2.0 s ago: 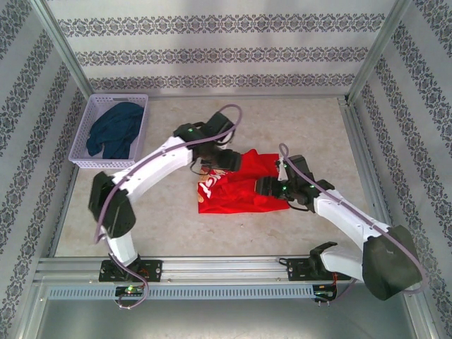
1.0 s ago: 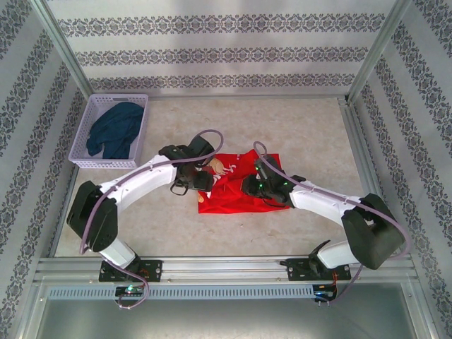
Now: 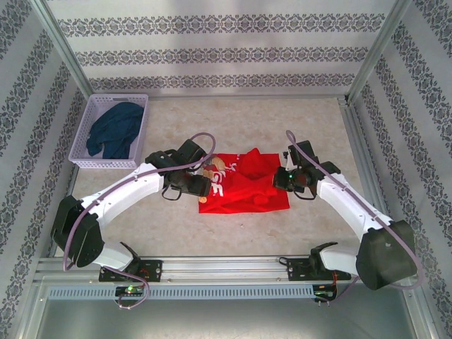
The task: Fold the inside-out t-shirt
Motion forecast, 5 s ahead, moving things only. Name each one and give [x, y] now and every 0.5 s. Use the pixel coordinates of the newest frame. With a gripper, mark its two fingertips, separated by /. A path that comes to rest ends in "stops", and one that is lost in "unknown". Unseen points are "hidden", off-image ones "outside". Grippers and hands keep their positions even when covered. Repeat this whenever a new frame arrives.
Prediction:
robot's left gripper: [188, 186]/[205, 190] [192, 184]/[209, 189] [193, 178]/[211, 182] [192, 177]/[210, 181] [198, 179]/[216, 183] [216, 187]/[231, 194] [217, 200]/[228, 205] [226, 209]/[227, 210] [227, 214]/[234, 221] [215, 164]/[227, 166] [208, 182]/[219, 183]
robot's right gripper: [275, 183]/[276, 183] [284, 194]/[290, 195] [268, 165]/[282, 166] [259, 160]/[263, 160] [274, 147]/[275, 147] [279, 147]/[290, 146] [282, 188]/[293, 190] [292, 182]/[293, 182] [295, 178]/[305, 180] [273, 187]/[284, 190] [270, 177]/[281, 179]

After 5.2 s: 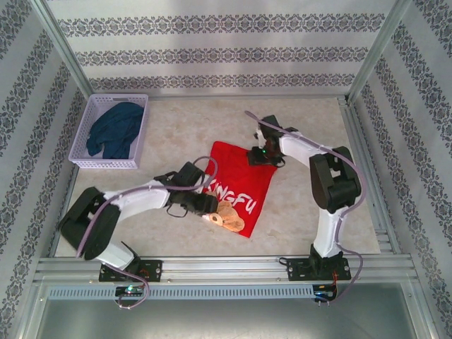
red t-shirt: [238, 188] [235, 188] [231, 188] [229, 189] [228, 188] [228, 188] [231, 189] [234, 190] stops
robot's left gripper: [202, 206]/[215, 207] [209, 183]/[221, 184] [197, 188]/[207, 188] [201, 194]/[203, 194] [191, 192]/[193, 192] [196, 179]/[205, 179] [207, 179]/[215, 179] [199, 171]/[211, 170] [195, 159]/[210, 157] [203, 159]/[213, 157] [211, 158]/[214, 158]
robot's right gripper: [252, 163]/[263, 163] [244, 177]/[254, 178] [243, 182]/[252, 184] [243, 183]/[252, 185] [244, 182]/[253, 184] [248, 173]/[258, 174] [254, 169]/[263, 171] [259, 152]/[272, 153] [258, 157]/[272, 160] [256, 156]/[266, 159] [252, 155]/[257, 157]

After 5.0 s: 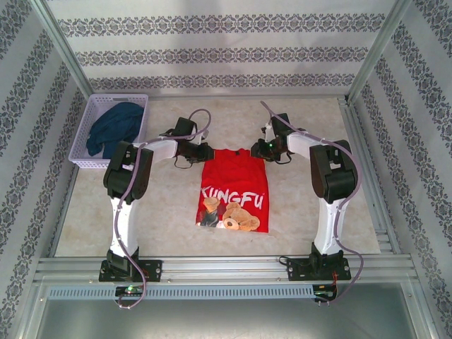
red t-shirt: [234, 191] [234, 187] [234, 157] [236, 167] [237, 176] [238, 179] [240, 174] [240, 171] [242, 169] [242, 168] [271, 144]
robot's left gripper: [211, 158]/[214, 158] [212, 156]/[212, 156] [208, 123]/[209, 123] [203, 92]/[203, 92] [207, 175]/[208, 175] [213, 162]/[214, 162] [214, 159]/[214, 159] [212, 160]/[216, 159] [197, 155]/[215, 154] [188, 164]/[207, 162] [184, 164]/[204, 162]
robot's right gripper: [252, 155]/[257, 157] [253, 149]/[254, 150] [253, 117]/[254, 117] [261, 84]/[262, 84] [260, 166]/[261, 166] [265, 162]/[266, 163] [263, 160]/[264, 160] [264, 158]/[269, 158] [270, 152]/[286, 157] [264, 170]/[276, 175] [289, 136]/[290, 137]

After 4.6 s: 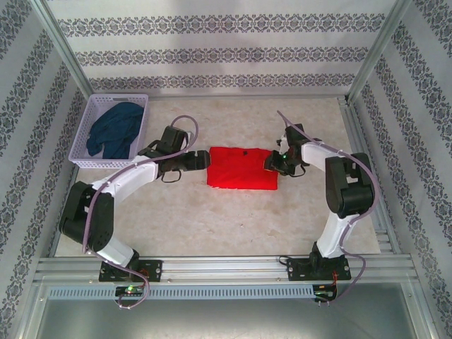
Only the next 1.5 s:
red t-shirt: [242, 168] [278, 138] [303, 131] [303, 131]
robot's left gripper: [188, 163]/[207, 161] [183, 164]/[203, 163] [174, 162]/[196, 161] [125, 163]/[153, 160]
robot's right gripper: [265, 168]/[272, 171] [301, 129]/[302, 129] [315, 129]/[332, 131] [289, 161]/[315, 161]

